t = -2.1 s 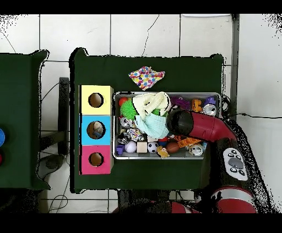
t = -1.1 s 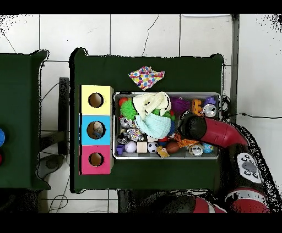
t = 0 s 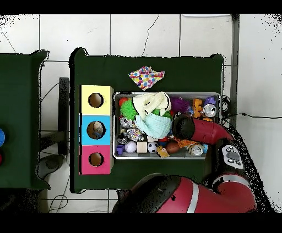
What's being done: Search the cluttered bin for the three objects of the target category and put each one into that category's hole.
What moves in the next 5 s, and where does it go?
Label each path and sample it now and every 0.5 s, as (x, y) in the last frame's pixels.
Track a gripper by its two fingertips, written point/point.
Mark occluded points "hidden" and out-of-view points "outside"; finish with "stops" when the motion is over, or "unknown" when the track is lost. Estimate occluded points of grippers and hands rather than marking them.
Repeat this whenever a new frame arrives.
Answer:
gripper: (183, 115)/(190, 119) (183, 115)/(190, 120) (187, 113)/(194, 118) (189, 109)/(196, 114) (191, 106)/(198, 111) (190, 105)/(197, 110) (190, 105)/(196, 110) (191, 103)/(197, 109) (192, 102)/(198, 108) (195, 107)/(201, 113) (190, 107)/(196, 113)

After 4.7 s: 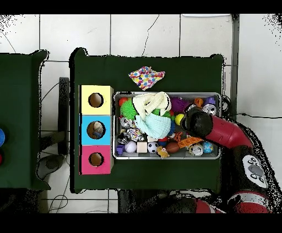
small blue and white plush toy: (192, 113) (191, 112) (191, 112) (193, 113) (193, 113) (192, 112) (190, 110) (181, 103) (173, 96) (170, 93) (164, 92)
gripper: (194, 107)/(200, 113) (187, 107)/(193, 113) (187, 110)/(192, 115) (193, 112)/(199, 118) (193, 112)/(198, 118) (191, 112)/(194, 115) (189, 109)/(192, 112) (180, 104)/(183, 107) (176, 96)/(179, 99) (173, 94)/(177, 97) (167, 94)/(171, 96)

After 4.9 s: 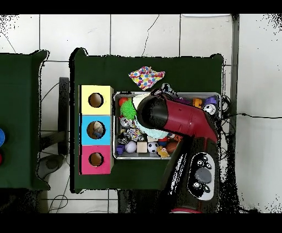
small blue and white plush toy: (166, 93) (158, 89) (147, 86) (134, 85) (122, 89) (111, 97) (98, 105) (94, 106) (100, 105) (99, 109) (96, 115)
gripper: (169, 94)/(172, 97) (161, 91)/(164, 93) (149, 85)/(152, 87) (136, 86)/(141, 88) (125, 90)/(129, 92) (115, 100)/(120, 101) (99, 106)/(104, 107) (95, 107)/(100, 108) (105, 107)/(110, 109) (102, 111)/(107, 112) (97, 117)/(101, 118)

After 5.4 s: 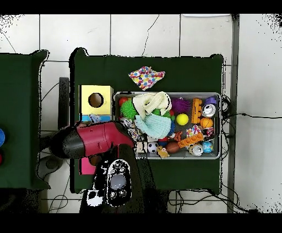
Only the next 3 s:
small blue and white plush toy: (96, 122) (96, 116) (96, 111) (96, 110) (99, 115) (100, 122) (97, 130)
gripper: (97, 123)/(101, 123) (97, 118)/(101, 118) (97, 111)/(101, 111) (98, 110)/(102, 110) (100, 116)/(105, 116) (102, 121)/(106, 122) (123, 117)/(127, 119)

